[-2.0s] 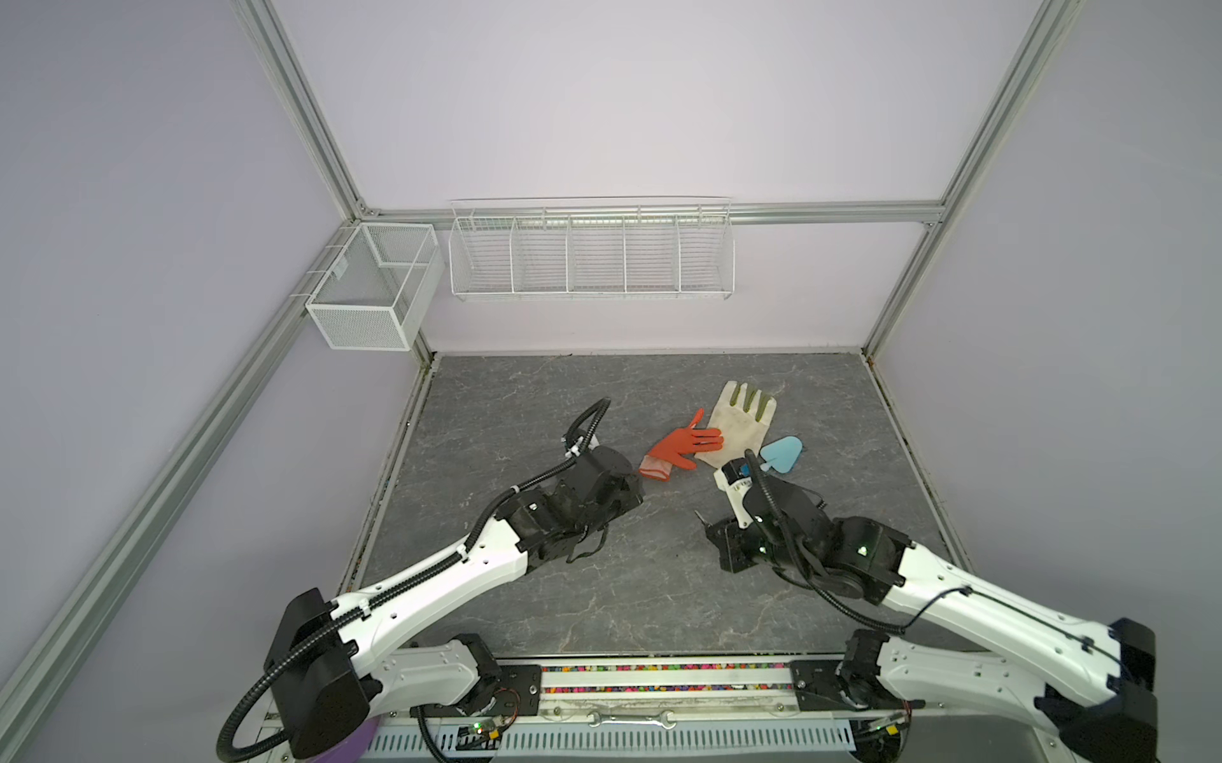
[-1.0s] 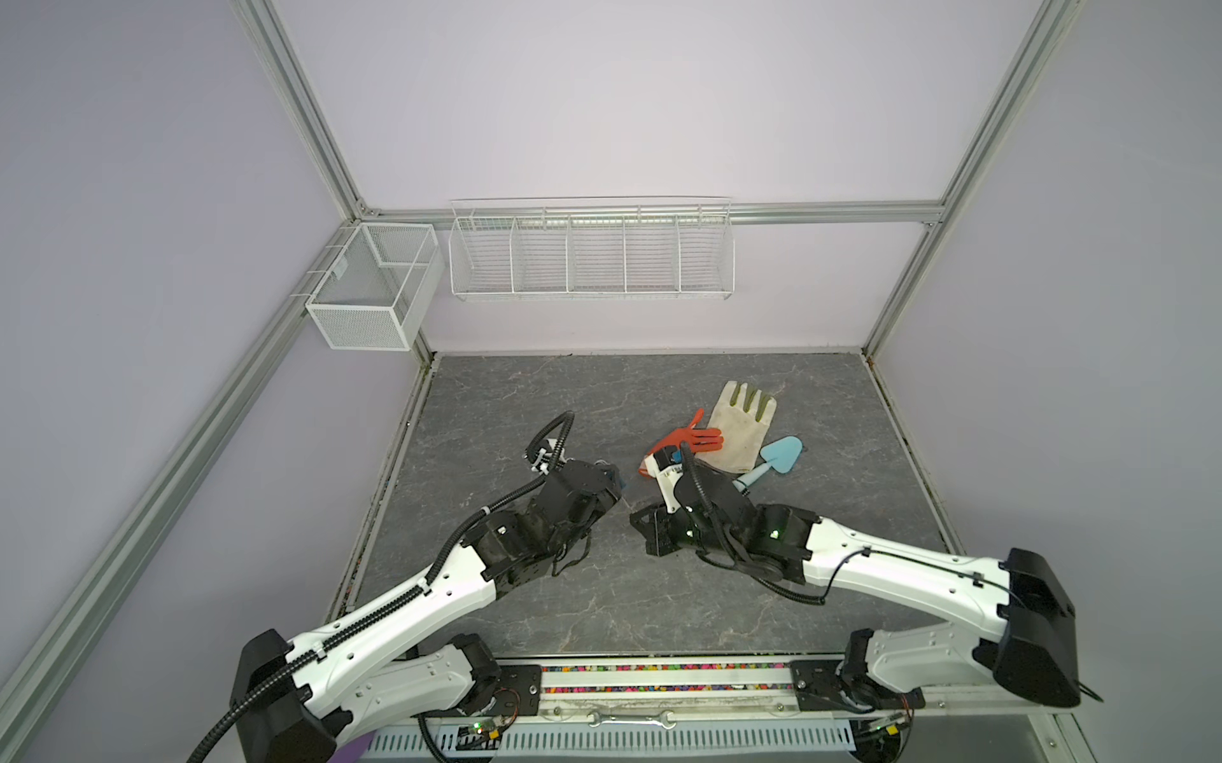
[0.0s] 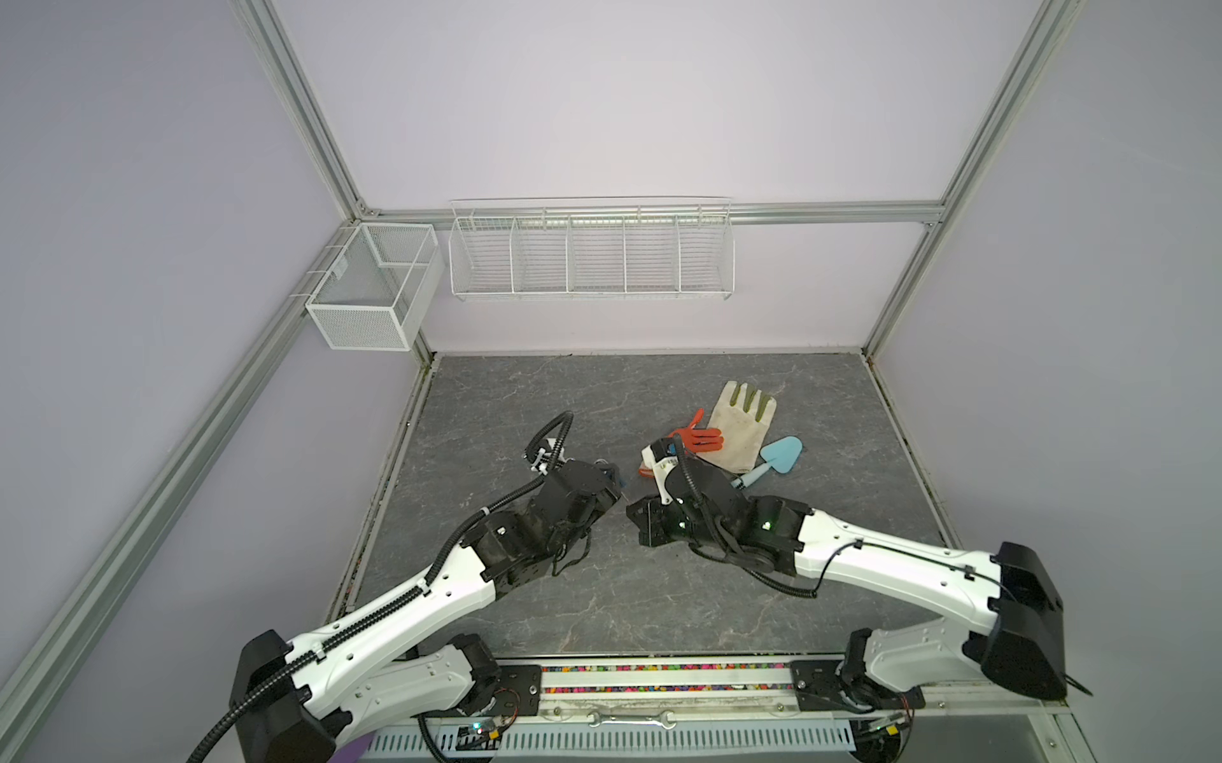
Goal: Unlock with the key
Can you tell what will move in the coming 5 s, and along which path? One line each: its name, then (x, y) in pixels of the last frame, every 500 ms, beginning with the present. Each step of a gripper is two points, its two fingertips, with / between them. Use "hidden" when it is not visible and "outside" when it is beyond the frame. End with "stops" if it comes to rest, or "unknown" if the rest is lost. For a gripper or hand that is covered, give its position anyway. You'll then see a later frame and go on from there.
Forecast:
small silver key: (622, 504) (622, 500) (622, 494) (622, 488) (621, 482) stops
left gripper: (605, 475)/(621, 485) (605, 472)/(621, 482) (605, 469)/(622, 479) (604, 465)/(622, 475) (603, 460)/(621, 471) (606, 458)/(622, 467) (607, 454)/(622, 463) (609, 449)/(624, 458) (611, 448)/(626, 457) (610, 452)/(626, 458) (617, 463)/(634, 470)
right gripper: (626, 511)/(630, 507) (625, 508)/(629, 504) (624, 501)/(628, 497) (624, 494)/(627, 491) (622, 489)/(626, 484) (624, 483)/(626, 478) (624, 477)/(626, 474) (623, 474)/(626, 470) (631, 475)/(635, 470) (649, 480)/(656, 472) (660, 481)/(670, 471)

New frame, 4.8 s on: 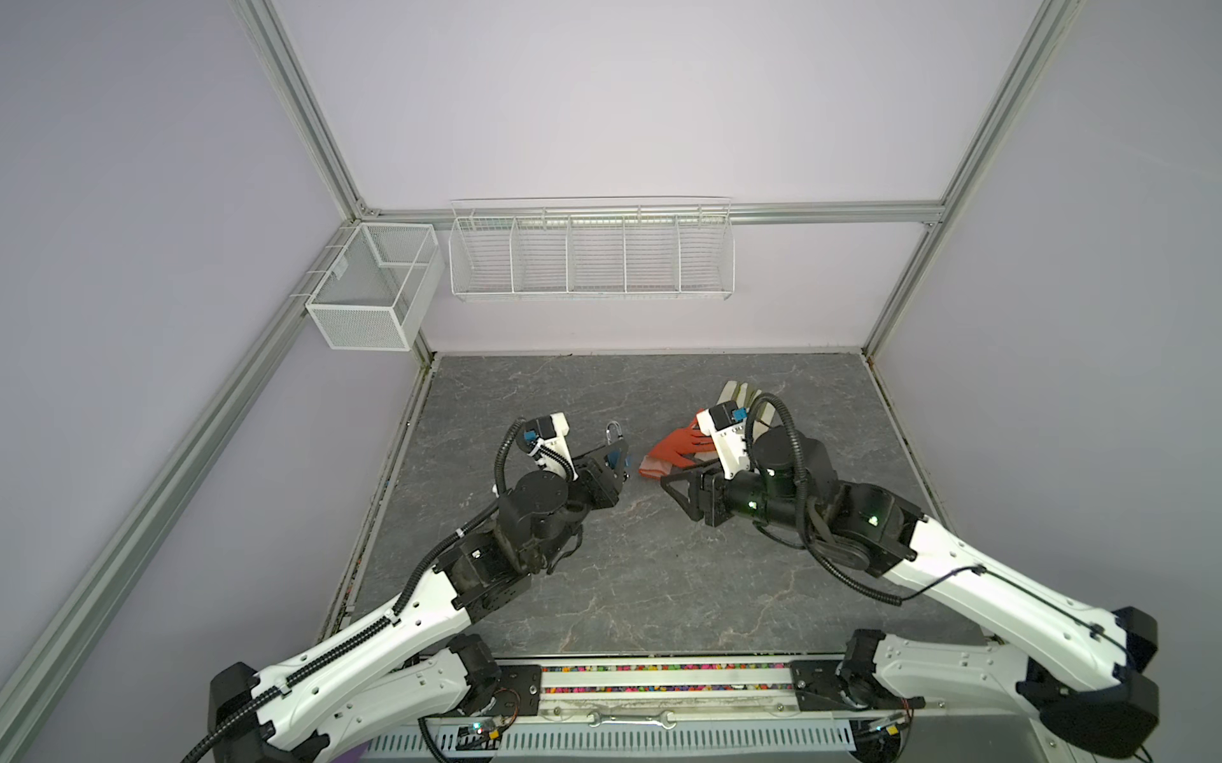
blue padlock: (617, 454) (639, 483) (653, 498) (654, 497) (652, 497) (650, 500) (649, 502) (650, 499) (653, 496) (653, 494) (661, 486)
left gripper: (609, 454)/(626, 460) (632, 481)/(649, 490) (646, 495)/(663, 505) (647, 494)/(664, 505) (646, 494)/(663, 505) (644, 496)/(661, 508) (644, 498)/(661, 509) (644, 497)/(661, 508) (645, 494)/(663, 505) (645, 492)/(663, 504) (653, 485)/(670, 496)
right gripper: (661, 483)/(670, 473) (658, 479)/(669, 468) (654, 473)/(665, 461) (644, 466)/(657, 454) (640, 461)/(653, 450) (644, 457)/(658, 446) (663, 465)/(675, 452) (682, 476)/(693, 462) (682, 481)/(693, 467) (676, 483)/(687, 469) (708, 475)/(720, 464)

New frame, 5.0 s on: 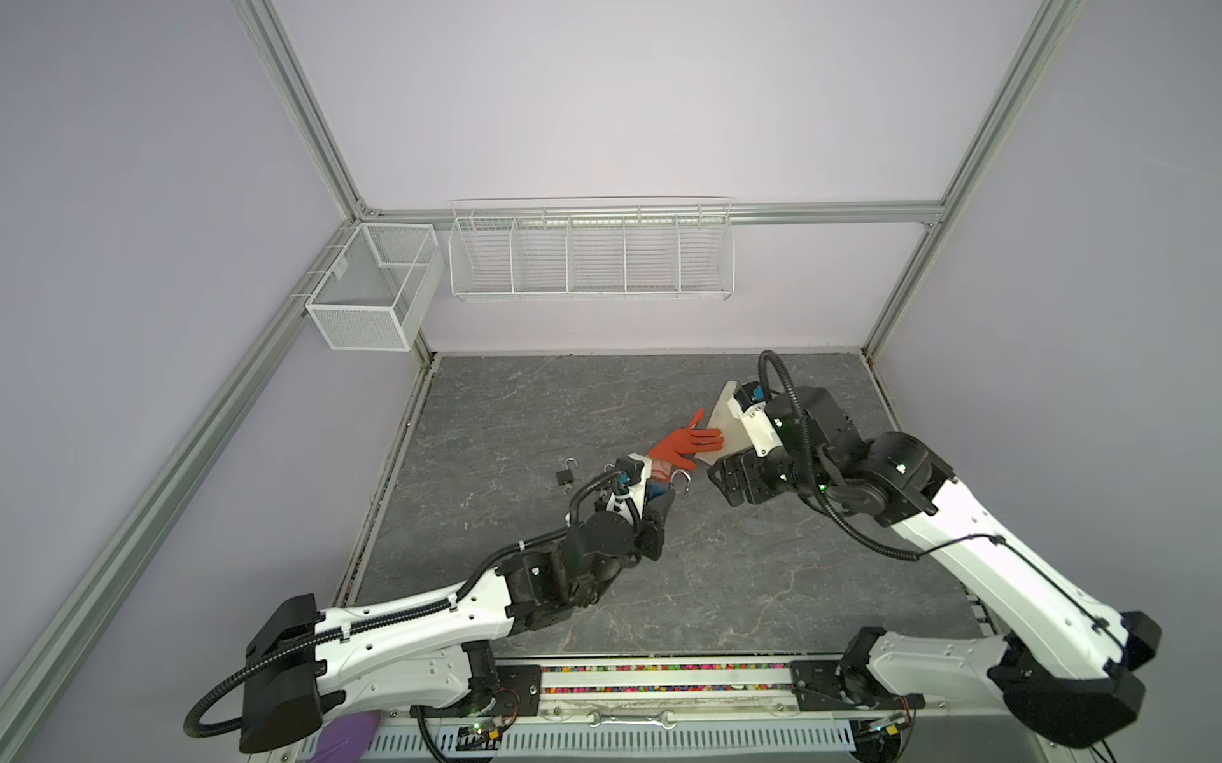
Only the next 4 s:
blue padlock: (661, 486) hidden hidden hidden hidden (674, 555) stops
left gripper: (653, 485)/(670, 496) (694, 527)/(708, 536) (713, 539)/(728, 547) (718, 540)/(733, 547) (714, 532)/(729, 541) (659, 493)/(676, 502) (492, 458)/(519, 459) (461, 471)/(510, 468) (445, 456)/(504, 446)
right gripper: (708, 475)/(720, 464) (739, 496)/(747, 481) (751, 497)/(760, 481) (763, 496)/(773, 481) (775, 495)/(785, 478) (807, 492)/(820, 467) (816, 488)/(834, 467) (801, 474)/(839, 466) (794, 471)/(840, 465)

